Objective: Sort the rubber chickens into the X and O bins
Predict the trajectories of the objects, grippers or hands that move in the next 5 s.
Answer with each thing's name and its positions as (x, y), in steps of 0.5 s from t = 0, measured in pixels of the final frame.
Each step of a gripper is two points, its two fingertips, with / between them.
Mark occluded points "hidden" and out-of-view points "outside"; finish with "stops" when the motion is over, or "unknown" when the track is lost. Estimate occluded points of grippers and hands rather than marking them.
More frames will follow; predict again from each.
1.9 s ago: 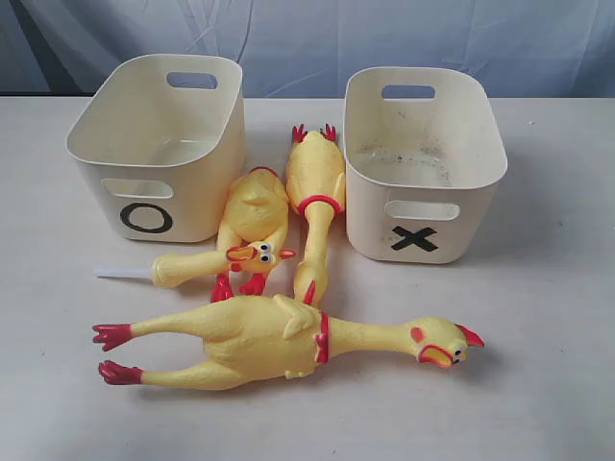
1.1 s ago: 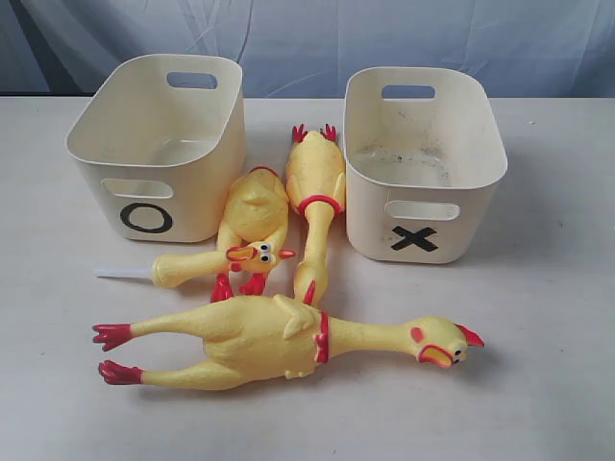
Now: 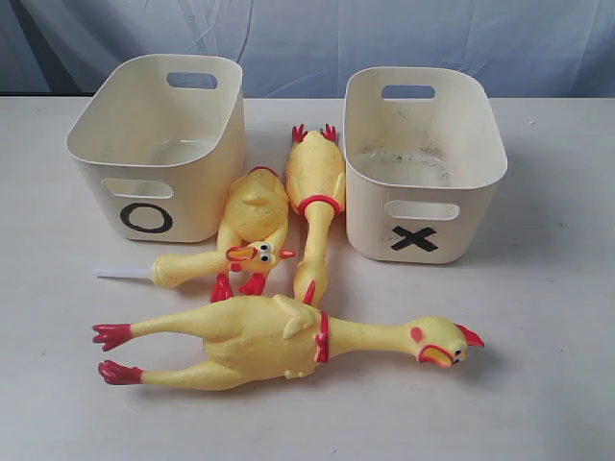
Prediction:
large rubber chicken: (274, 342) (274, 342) (274, 342) (274, 342) (274, 342) (274, 342) (274, 342) (275, 327) (277, 324) (284, 385) (292, 412)
black robot gripper: outside (152, 240)/(153, 253) (185, 295)/(185, 309) (90, 204)/(101, 233) outside (225, 250)/(226, 265) (233, 271)/(280, 335) (261, 288)/(283, 353) (269, 294)/(281, 355) (254, 367)/(244, 431) (248, 356)/(262, 432)

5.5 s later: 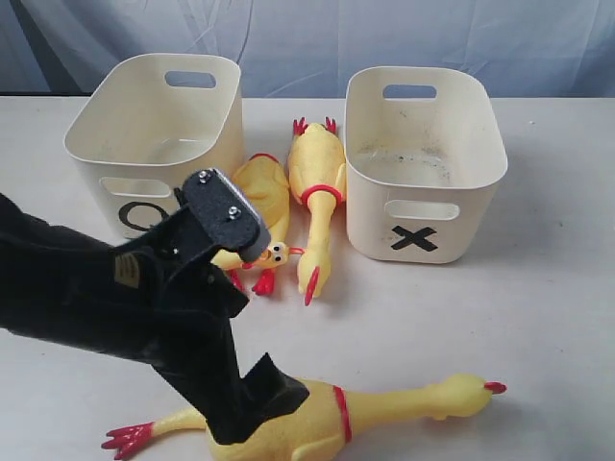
large rubber chicken: (300, 420) (300, 420) (307, 426) (370, 392) (178, 136) (56, 24) (126, 34) (155, 50) (164, 79) (181, 113) (181, 113)
black robot gripper: (247, 302)/(307, 392) (264, 379)/(283, 446) (262, 394)/(281, 449) (286, 341)/(344, 415) (171, 97)/(201, 122) (62, 0)/(77, 4) (139, 7)/(148, 26) (155, 5)/(164, 31) (144, 8)/(163, 31) (175, 61)/(206, 86) (257, 221)/(277, 271)

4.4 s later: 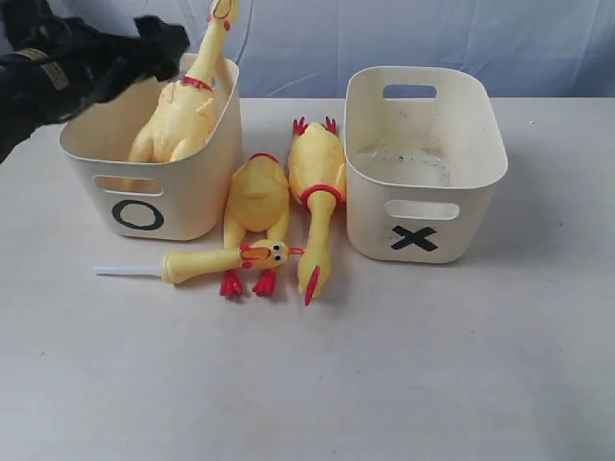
rubber chicken head and neck with white tube: (216, 263) (216, 263) (222, 272) (232, 247) (243, 166) (237, 83) (312, 40) (368, 89) (409, 147) (421, 153) (421, 154)
black robot gripper: (154, 23)/(186, 40) (259, 213)/(283, 270) (245, 253)/(253, 275) (252, 222)/(262, 238) (252, 137)/(264, 156) (252, 23)/(261, 43) (306, 0)/(313, 4) (354, 0)/(369, 4) (384, 4)/(423, 20) (344, 36)/(385, 69) (288, 108)/(307, 146)

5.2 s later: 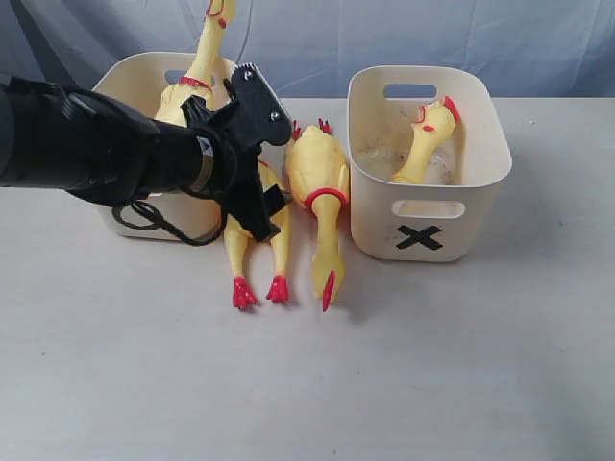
large rubber chicken: (181, 113) (190, 105) (197, 104) (198, 104) (198, 104) (198, 104) (198, 104) (198, 104) (182, 105) stops
rubber chicken head and neck with white tube: (421, 154) (421, 154) (421, 154) (422, 153) (423, 152) (446, 147) stops
headless rubber chicken body: (257, 221) (258, 215) (263, 213) (272, 213) (278, 212) (293, 208) (293, 208) (293, 207) (253, 199) (412, 93) (443, 92)
whole rubber chicken: (320, 199) (320, 199) (320, 199) (323, 198) (326, 196) (347, 191) stops
cream bin marked O: (155, 147) (157, 135) (160, 135) (160, 135) (160, 135) (160, 135) (160, 135) (160, 135) (148, 134) stops
cream bin marked X: (426, 164) (426, 164) (426, 164) (427, 164) (429, 163) (454, 158) stops
black robot gripper: (264, 158)/(289, 198) (264, 176)/(280, 212) (269, 175)/(283, 207) (275, 172)/(280, 210) (279, 183)/(272, 228) (288, 189)/(272, 235) (291, 149)/(309, 182) (279, 197)/(315, 216) (243, 185)/(281, 200) (401, 86)/(424, 112) (447, 66)/(464, 101)

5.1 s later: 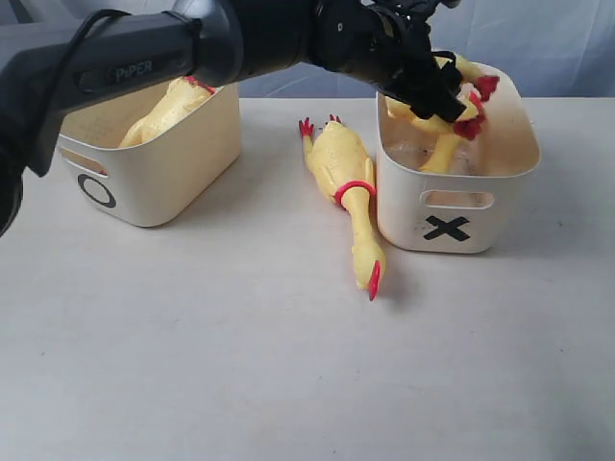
headless rubber chicken body: (440, 98) (434, 148) stops
whole rubber chicken: (347, 191) (347, 191) (347, 191) (347, 191) (347, 191) (334, 172) (268, 89) (201, 53) (134, 30) (125, 82) (103, 117)
black robot gripper: (449, 67)/(464, 104) (428, 10)/(444, 45) (336, 175)/(371, 175) (340, 209)/(397, 227) (332, 213)/(404, 230) (330, 254)/(364, 266) (283, 142)/(321, 156) (204, 99)/(240, 114) (116, 74)/(150, 88) (72, 110)/(88, 134) (69, 146)/(86, 168)

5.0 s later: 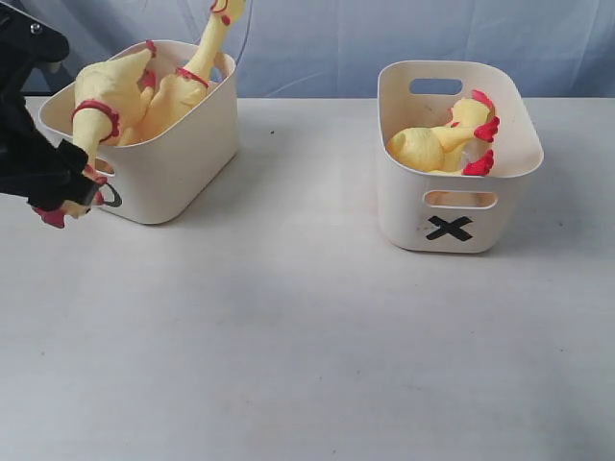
black robot gripper: (69, 146)/(86, 168) (50, 115)/(48, 137) outside outside outside outside outside outside outside outside outside

